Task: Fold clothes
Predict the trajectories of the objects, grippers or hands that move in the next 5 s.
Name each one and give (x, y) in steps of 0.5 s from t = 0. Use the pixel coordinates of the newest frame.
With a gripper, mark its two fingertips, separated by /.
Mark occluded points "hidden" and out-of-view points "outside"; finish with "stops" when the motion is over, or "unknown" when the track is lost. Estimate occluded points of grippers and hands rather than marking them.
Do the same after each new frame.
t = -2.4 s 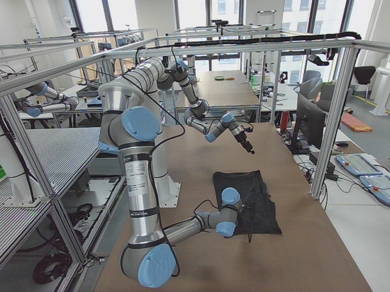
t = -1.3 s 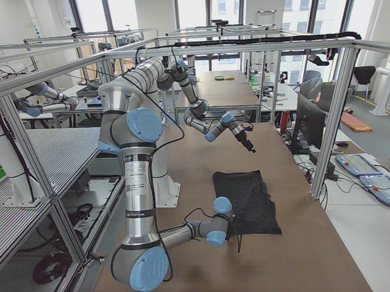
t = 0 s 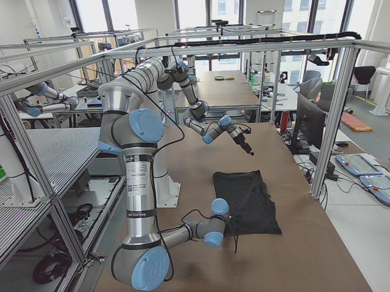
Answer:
black folded shirt: (245, 204) (236, 202) (227, 201) (218, 200) stops
left gripper: (224, 235)/(224, 234) (211, 230)/(211, 228) (198, 224)/(198, 222) (185, 218)/(185, 216) (193, 213)/(193, 211) (206, 214)/(205, 211) (219, 214)/(218, 212) stops
right gripper: (252, 156)/(254, 154) (252, 155)/(254, 153) (252, 155)/(254, 153) (252, 154)/(254, 152) (247, 156)/(249, 154) (236, 160)/(238, 158) (226, 164)/(228, 162) (226, 167)/(228, 166) (225, 169)/(227, 168) stops

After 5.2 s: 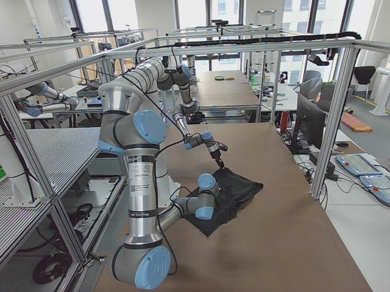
black folded shirt: (218, 200) (224, 198) (231, 197) (237, 196) (244, 196) stops
left gripper: (219, 214)/(218, 212) (219, 215)/(218, 212) (219, 215)/(218, 213) (219, 215)/(218, 213) (219, 215)/(218, 213) (221, 213)/(219, 211) (225, 209)/(224, 207) (229, 205)/(228, 203) (227, 204)/(225, 202) (221, 205)/(220, 203) (215, 207)/(214, 204)
right gripper: (222, 170)/(224, 169) (237, 171)/(238, 171) (251, 173)/(252, 172) (264, 174)/(265, 173) (271, 173)/(272, 172) (273, 170)/(274, 169) (269, 165)/(271, 163) (266, 160)/(268, 158) (265, 157)/(267, 155) stops

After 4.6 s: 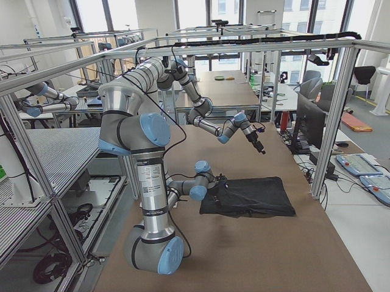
left gripper: (219, 206)/(218, 203) (214, 207)/(213, 205) (208, 209)/(207, 206) (203, 210)/(202, 208) (203, 211)/(202, 209) (203, 213)/(202, 211) (203, 214)/(202, 213) (204, 213)/(203, 211) (205, 211)/(204, 209) (210, 210)/(209, 207) (232, 207)/(231, 205)

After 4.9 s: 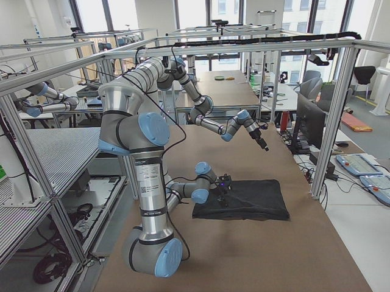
left gripper: (227, 207)/(225, 204) (246, 209)/(246, 206) (266, 211)/(266, 208) (278, 212)/(279, 209) (278, 212)/(280, 210) (278, 210)/(280, 208) (279, 209)/(281, 207) (282, 210)/(284, 208) (285, 211)/(287, 210) (284, 211)/(286, 210) (281, 211)/(283, 209)
right gripper: (267, 152)/(269, 150) (269, 153)/(271, 151) (272, 153)/(273, 151) (273, 153)/(275, 152) stops

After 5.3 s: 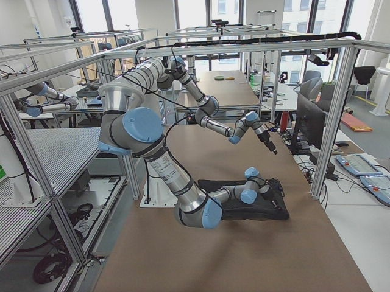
left gripper: (280, 210)/(282, 209) (278, 210)/(280, 208) (278, 210)/(279, 208) (280, 213)/(282, 211) (280, 213)/(281, 212) (279, 214)/(280, 213) (278, 216)/(279, 215) (277, 218)/(278, 217) (274, 217)/(275, 216) (270, 215)/(272, 214) (268, 222)/(270, 220)

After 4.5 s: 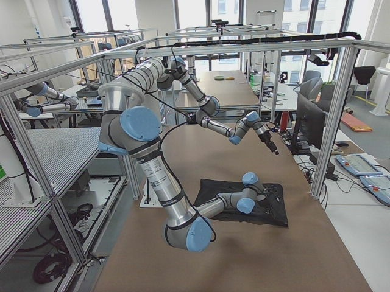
left gripper: (270, 215)/(272, 214) (268, 222)/(270, 221) (265, 229)/(268, 228) (259, 223)/(262, 222) (253, 215)/(255, 214) (249, 214)/(251, 213) (249, 222)/(251, 221) (244, 229)/(247, 228) (241, 227)/(243, 226) (241, 212)/(244, 211) (241, 204)/(244, 203)

